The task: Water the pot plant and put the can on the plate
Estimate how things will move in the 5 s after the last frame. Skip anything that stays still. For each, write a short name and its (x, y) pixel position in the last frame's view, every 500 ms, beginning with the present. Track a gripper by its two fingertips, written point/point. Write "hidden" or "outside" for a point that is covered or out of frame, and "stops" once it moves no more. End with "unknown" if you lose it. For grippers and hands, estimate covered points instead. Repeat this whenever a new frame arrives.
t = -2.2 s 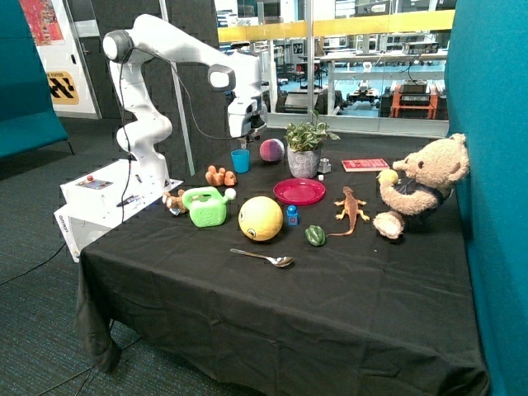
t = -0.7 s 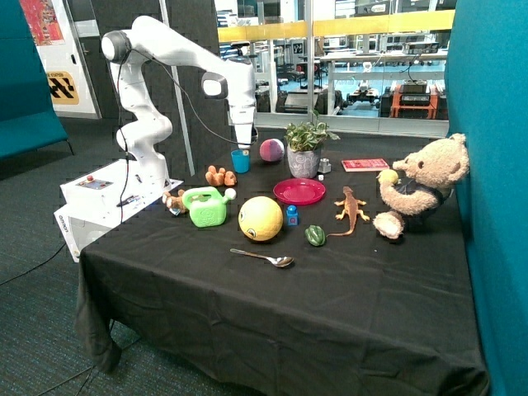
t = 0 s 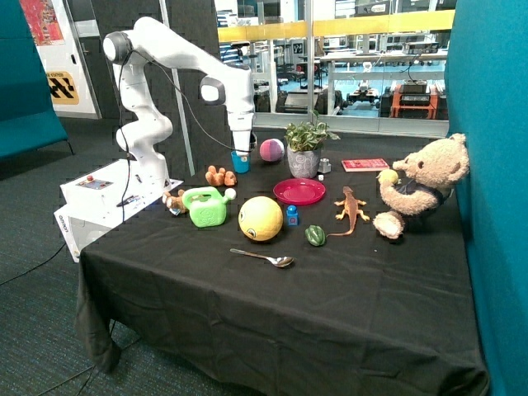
gripper: (245, 160)/(245, 159) (249, 162)/(249, 160) (249, 162)/(248, 157) (242, 163)/(241, 158) (232, 167)/(233, 161) (223, 170)/(224, 165) (215, 175)/(218, 168) (209, 183)/(213, 176) (207, 188)/(210, 181) (207, 193)/(210, 186) (208, 195)/(211, 188)

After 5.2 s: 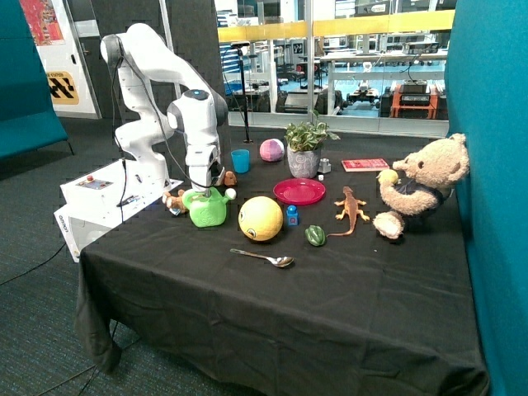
green watering can: (207, 207) (208, 206) (209, 204) (215, 198) (224, 187) (233, 176) (240, 167) (244, 158) (248, 153) (251, 149) (254, 145)
gripper: (209, 195)/(212, 189) (211, 193)/(213, 191) (213, 193)/(214, 191) (218, 186)/(219, 184) (229, 175)/(229, 173) (239, 164)/(239, 162) (246, 155)/(245, 153) (250, 147)/(250, 145) (254, 141)/(253, 140) (258, 137)/(257, 136) (260, 134)/(259, 133)

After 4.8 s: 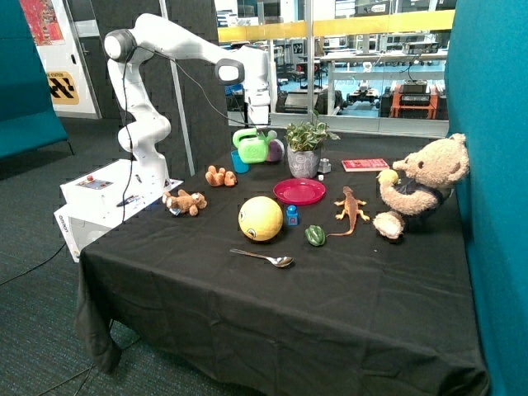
green watering can: (252, 146) (257, 143) (261, 142) (265, 141) (265, 141) (263, 143) (260, 148) (258, 154) (264, 157) (271, 158) (278, 159)
gripper: (259, 135)/(258, 134) (263, 132)/(262, 131) (268, 131)/(268, 130) (271, 131)/(271, 129) (272, 130)/(271, 129) (269, 132)/(269, 130) (265, 137)/(265, 136) (264, 143)/(265, 141) (269, 145)/(271, 144) (276, 147)/(277, 145) (284, 147)/(285, 146)

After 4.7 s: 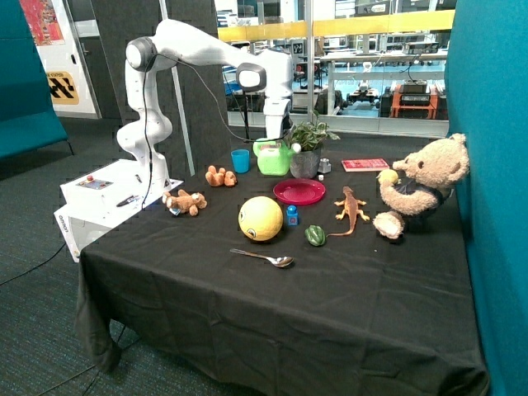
green watering can: (274, 158) (280, 159) (285, 166) (289, 171) (291, 175) (293, 178) stops
gripper: (280, 146)/(280, 145) (287, 149)/(287, 147) (291, 156)/(292, 154) (296, 161)/(296, 159) (299, 164)/(299, 163) (300, 168)/(300, 166) (300, 169)/(300, 167) (299, 172)/(300, 166) (297, 167)/(298, 161) (290, 162)/(292, 155) (280, 155)/(281, 150)

